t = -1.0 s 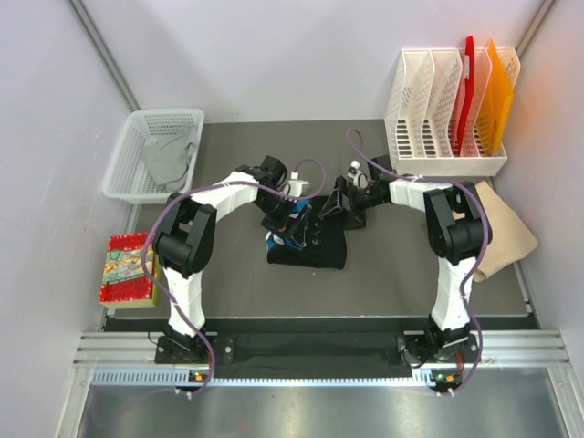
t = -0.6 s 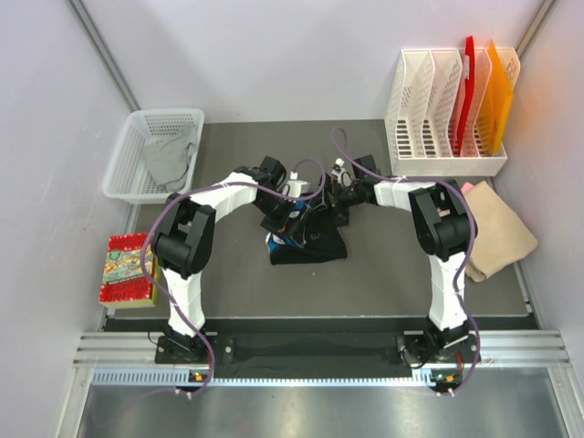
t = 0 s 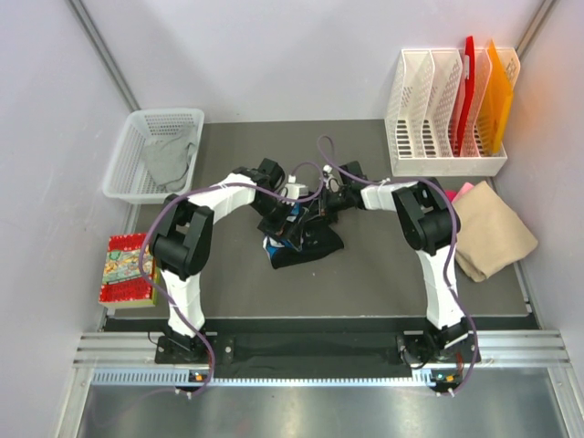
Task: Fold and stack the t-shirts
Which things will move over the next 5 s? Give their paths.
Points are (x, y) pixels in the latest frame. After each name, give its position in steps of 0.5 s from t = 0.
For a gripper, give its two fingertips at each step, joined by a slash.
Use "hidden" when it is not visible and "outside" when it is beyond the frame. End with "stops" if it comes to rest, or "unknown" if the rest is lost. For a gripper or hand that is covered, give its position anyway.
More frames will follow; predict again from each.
black t-shirt with blue and white daisy print: (303, 234) (354, 203) (401, 195) (438, 212) (468, 209) (483, 223) (489, 233) stops
robot's left gripper: (280, 242)/(300, 249) (243, 171)/(266, 179) (231, 182)/(256, 191) (231, 183)/(255, 193) (227, 193)/(250, 202) (225, 192)/(248, 201) (226, 189)/(248, 197) (223, 181)/(246, 190) (210, 191)/(235, 199) (208, 178)/(235, 184) (180, 177)/(209, 177)
robot's right gripper: (301, 225)/(302, 226) (334, 194)/(336, 195) (418, 182)/(420, 184) (448, 203)/(451, 206) (488, 197)/(491, 200) (503, 222)/(510, 231) (518, 232)/(540, 262) (491, 191)/(514, 218) (476, 197)/(498, 221) (384, 131)/(411, 143) (300, 152)/(326, 149)

